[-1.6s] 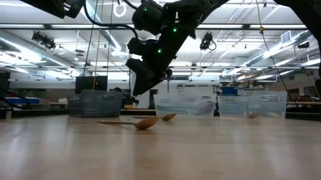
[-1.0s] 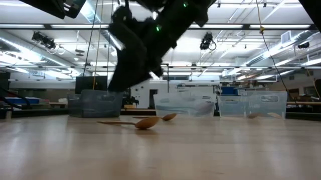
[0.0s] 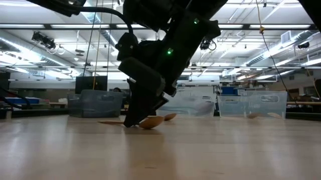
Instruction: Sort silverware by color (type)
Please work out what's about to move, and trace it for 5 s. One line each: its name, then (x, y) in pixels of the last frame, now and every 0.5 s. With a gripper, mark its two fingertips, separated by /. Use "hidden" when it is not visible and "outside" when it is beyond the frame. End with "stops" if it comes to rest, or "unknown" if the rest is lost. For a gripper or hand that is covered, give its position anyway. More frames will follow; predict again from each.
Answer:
wooden spoon: (135, 123) (138, 113) (141, 103) (149, 88) (182, 63) (213, 67) (234, 87) (243, 92) (252, 98) (258, 104) (260, 109)
clear plastic bin: (252, 105) (252, 105) (252, 105) (252, 105) (252, 105) (252, 105) (252, 105) (257, 105) (261, 105) (265, 105) (268, 105)
robot's left gripper: (70, 15)/(69, 15) (94, 0)/(94, 0) (95, 0)/outside (94, 1)/(94, 1) (91, 7)/(91, 6) (88, 13)/(87, 13) (87, 15)/(86, 15) (85, 18)/(84, 18) stops
robot's right gripper: (133, 129)/(138, 127) (135, 126)/(136, 126) (139, 110)/(140, 110) (149, 89)/(150, 89) (182, 60)/(183, 60) (212, 67)/(212, 67) (238, 85)/(238, 84) (250, 91)/(251, 90) (255, 100)/(256, 100) (254, 104)/(256, 101) (238, 91)/(241, 88)

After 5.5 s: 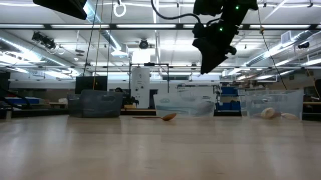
wooden spoon: (158, 118) (158, 118) (158, 118) (159, 112) (161, 98) (163, 84) (171, 65) (184, 43) (199, 29) (221, 46) (242, 62)
robot's right gripper: (204, 74)/(208, 73) (175, 74)/(182, 75) (152, 92)/(160, 94) (154, 118)/(161, 117) (155, 119)/(156, 119) (158, 96)/(158, 96) (164, 57)/(164, 58) (183, 39)/(183, 40) (198, 25)/(198, 25) (222, 35)/(222, 35) (239, 58)/(239, 58)

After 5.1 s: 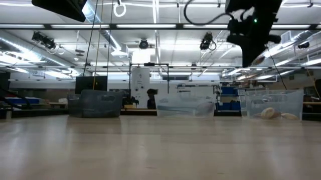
wooden spoon: (263, 114) (263, 114) (263, 114) (261, 114) (257, 114) (253, 114) stops
wooden spoon: (247, 66) (262, 76) (270, 85) (265, 90) (259, 93) (253, 95) (257, 96) (253, 95) (256, 107) (257, 113) (257, 114)
clear plastic bin: (272, 105) (272, 105) (272, 105) (269, 105) (261, 105) (253, 105) stops
robot's right gripper: (243, 65)/(244, 65) (263, 85)/(264, 85) (271, 84)/(271, 84) (258, 95)/(258, 95) (252, 96)/(252, 96) (250, 96)/(250, 96) (256, 98)/(257, 98) (253, 96)/(253, 96) (254, 108)/(256, 108) (241, 97)/(244, 97) (235, 73)/(237, 73)

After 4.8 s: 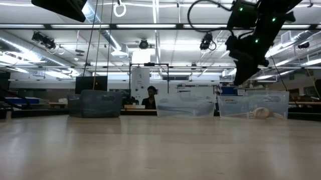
robot's left gripper: (84, 20)/(83, 20) (84, 20)/(83, 20) (84, 20)/(83, 20) (84, 20)/(83, 20) (83, 21)/(83, 21) (83, 21)/(83, 21) (83, 22)/(82, 22) (89, 10)/(89, 10) (84, 3)/(84, 3) (79, 2)/(79, 2) (81, 11)/(81, 11)
robot's right gripper: (236, 87)/(238, 86) (239, 58)/(241, 60) (244, 49)/(245, 51) (237, 48)/(237, 51) (238, 46)/(237, 49) (243, 47)/(242, 50) (244, 50)/(244, 53) stops

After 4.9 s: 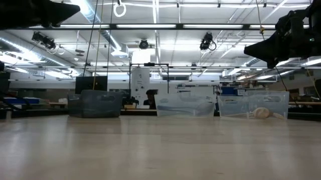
robot's left gripper: (79, 8)/(79, 8) (83, 18)/(83, 18) (85, 26)/(85, 26) stops

